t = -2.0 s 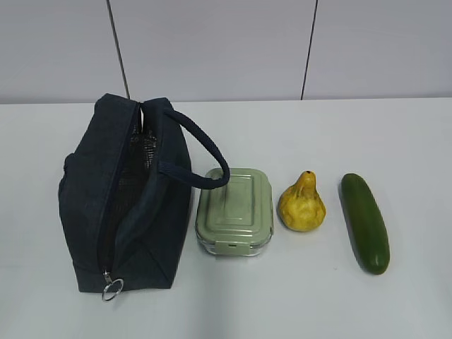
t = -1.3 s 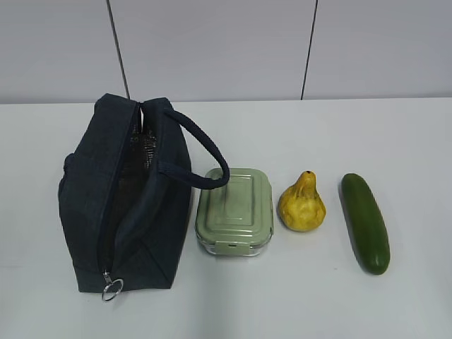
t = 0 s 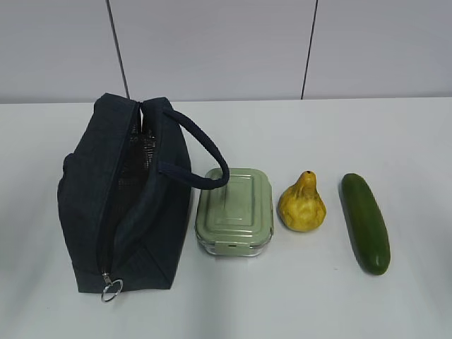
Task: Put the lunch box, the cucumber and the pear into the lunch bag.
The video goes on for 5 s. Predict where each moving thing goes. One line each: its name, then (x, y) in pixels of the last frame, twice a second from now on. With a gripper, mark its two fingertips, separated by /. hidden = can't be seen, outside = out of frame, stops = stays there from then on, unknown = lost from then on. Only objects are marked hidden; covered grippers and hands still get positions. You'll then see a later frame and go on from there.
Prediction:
green cucumber: (366, 223) (366, 223) (366, 223) (366, 223) (366, 223) (368, 225) (371, 176) (340, 139) (272, 117) (190, 93) (138, 90)
robot's left gripper: outside outside/(19, 126) (27, 137)/(49, 134) (28, 135)/(50, 131) (28, 134)/(50, 130) (30, 134)/(52, 131) (36, 151)/(57, 149) (58, 186)/(78, 184) (69, 190)/(86, 187) (78, 187)/(78, 187) (78, 187)/(78, 187)
robot's right gripper: outside (433, 158)/outside (364, 149)/(402, 149) (343, 177)/(377, 177) (340, 197)/(372, 197) (345, 200)/(368, 200) (349, 155)/(373, 153) (330, 101)/(354, 101) (246, 81)/(270, 79) (162, 41)/(189, 47) (102, 9)/(131, 13)

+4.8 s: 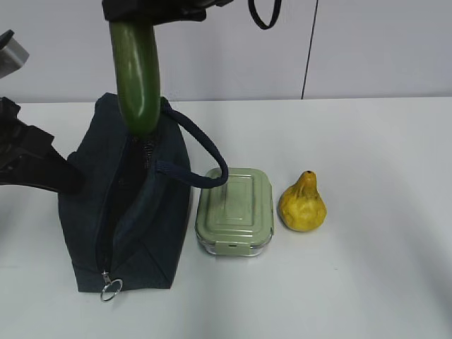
yellow pear: (302, 204) (302, 204) (302, 204) (302, 204) (302, 204) (302, 204) (302, 204) (301, 205) (286, 169) (236, 90) (122, 102)
green cucumber: (135, 71) (143, 119) (149, 153) (147, 172) (138, 189) hidden hidden hidden hidden hidden hidden
robot's right gripper: (112, 7)/(142, 12) (112, 76)/(137, 75) (125, 124)/(149, 119) (120, 117)/(155, 111) (226, 102)/(260, 91) (284, 165)/(316, 151) (290, 177)/(321, 170) (287, 191)/(315, 184) (296, 188)/(309, 185) (241, 57)/(255, 59) (117, 88)/(134, 87)

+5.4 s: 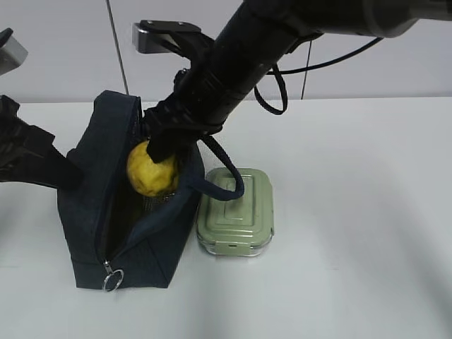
green-lidded lunch box: (234, 211) (234, 211) (234, 211) (234, 211) (234, 211) (234, 211) (234, 211) (229, 212) (227, 212) (243, 173) (240, 93)
yellow pear: (153, 167) (147, 192) (138, 184) (138, 184) (138, 184) stops
robot's right gripper: (155, 153)/(169, 148) (136, 148)/(167, 135) (250, 137)/(278, 138) (271, 187)/(291, 203) (266, 182)/(285, 199) (257, 182)/(279, 199) (253, 195)/(275, 212) (237, 210)/(258, 227) (238, 213)/(251, 224) (277, 181)/(290, 190) (268, 82)/(281, 93)

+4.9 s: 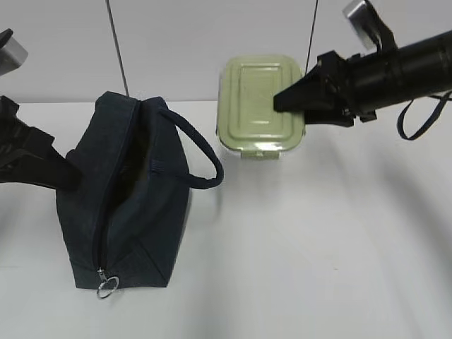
dark blue lunch bag: (124, 193) (124, 193) (126, 194) (134, 193) (131, 192) (128, 192) (127, 193) (127, 193) (136, 189) (163, 187) (195, 187)
green-lidded lunch box: (261, 106) (174, 50) (126, 96) (180, 157) (146, 167) (137, 178) (133, 185) (134, 186) (142, 184) (167, 183) (196, 181)
yellow pear: (134, 184) (134, 184) (138, 184) (146, 194) hidden hidden hidden hidden hidden hidden hidden
robot's left gripper: (76, 184)/(76, 184) (76, 184)/(76, 184) (76, 182)/(76, 182) (76, 182)/(76, 182) (76, 181)/(76, 181) (76, 181)/(76, 181) (76, 181)/(76, 181) (76, 181)/(76, 181) (81, 178)/(81, 178) (135, 157)/(135, 157) (164, 161)/(168, 161)
robot's right gripper: (278, 104)/(291, 115) (192, 43)/(209, 56) (144, 91)/(167, 97) (190, 152)/(212, 151) (145, 162)/(169, 163) (114, 153)/(154, 151) (153, 134)/(189, 126) (160, 150)/(184, 144) (186, 143)/(187, 143) (238, 141)/(239, 141) (243, 146)/(259, 142)

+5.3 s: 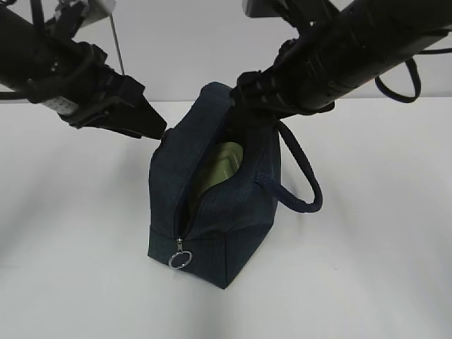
robot's left gripper: (148, 133)/(162, 133) (88, 132)/(104, 134) (54, 157)/(71, 162) (54, 160)/(70, 164) (54, 162)/(71, 166) (54, 163)/(71, 167) (55, 165)/(71, 170) (55, 166)/(72, 170) (55, 167)/(72, 171) (57, 188)/(71, 195) (93, 195)/(103, 206)
robot's right gripper: (234, 122)/(271, 112) (250, 160)/(288, 141) (218, 273)/(247, 241) (189, 302)/(214, 273) (172, 295)/(198, 270) (157, 274)/(184, 251) (164, 280)/(187, 259) (179, 271)/(183, 267) (180, 259)/(180, 259) (164, 217)/(164, 217) (154, 177)/(154, 177)

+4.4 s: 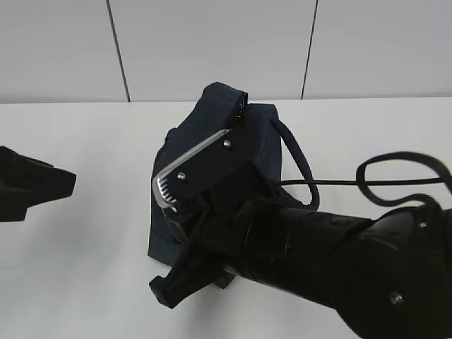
dark blue lunch bag: (216, 186) (210, 190) (206, 194) (208, 193) (208, 189) (210, 189) (210, 189) (208, 191) stops
robot's left gripper: (56, 181)/(71, 187) (84, 198)/(95, 208) (131, 204)/(139, 217) (154, 215)/(155, 217) (156, 214)/(156, 215) (156, 215)/(156, 215) (154, 215)/(155, 215) (152, 214)/(153, 214) (134, 208)/(149, 222) (44, 228)/(65, 242) outside
robot's right gripper: (170, 225)/(170, 225) (152, 183)/(152, 183) (158, 174)/(158, 174) (159, 173)/(159, 173) (191, 99)/(191, 99) (247, 69)/(247, 69) (271, 89)/(271, 89) (272, 122)/(272, 122) (256, 56)/(288, 58) (290, 99)/(321, 96) (450, 221)/outside

